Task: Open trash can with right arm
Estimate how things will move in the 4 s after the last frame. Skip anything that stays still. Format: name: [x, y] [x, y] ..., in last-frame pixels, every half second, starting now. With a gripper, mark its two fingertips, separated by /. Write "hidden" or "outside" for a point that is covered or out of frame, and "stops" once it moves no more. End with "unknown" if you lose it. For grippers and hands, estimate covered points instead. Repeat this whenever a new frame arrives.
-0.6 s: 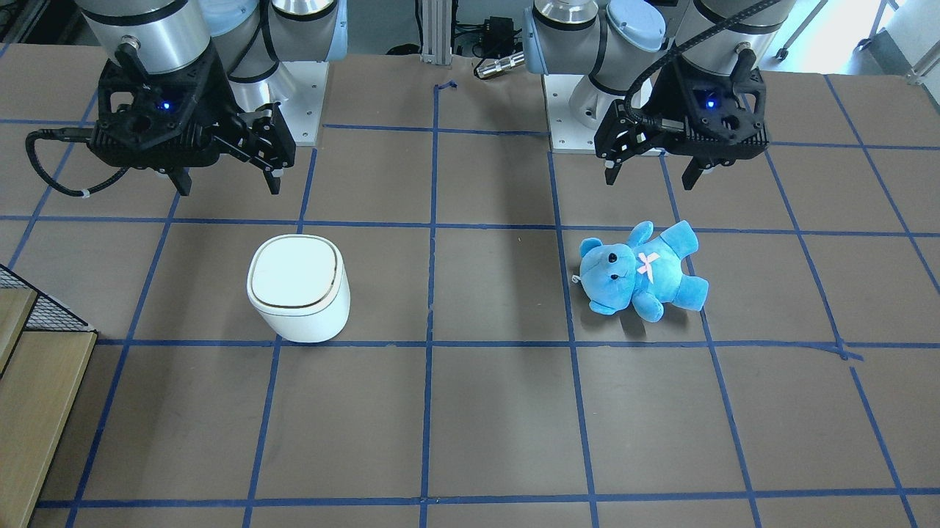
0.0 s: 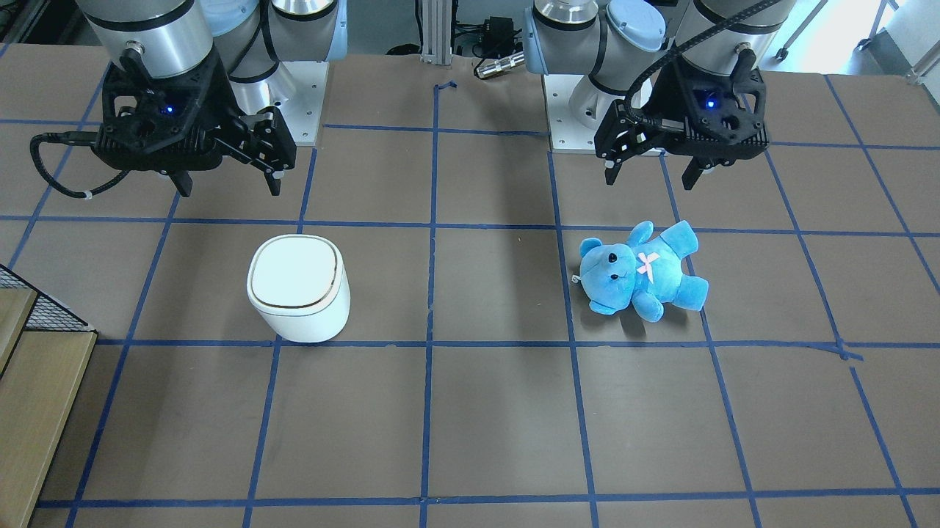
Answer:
robot's right gripper: [272, 190]/[191, 189] [277, 195]/[197, 195] [286, 219]/[218, 219] [279, 243]/[265, 244] [278, 246]/[277, 246] [276, 247]/[276, 247] [273, 249]/[230, 251] [252, 216]/[165, 217] [252, 213]/[164, 214]

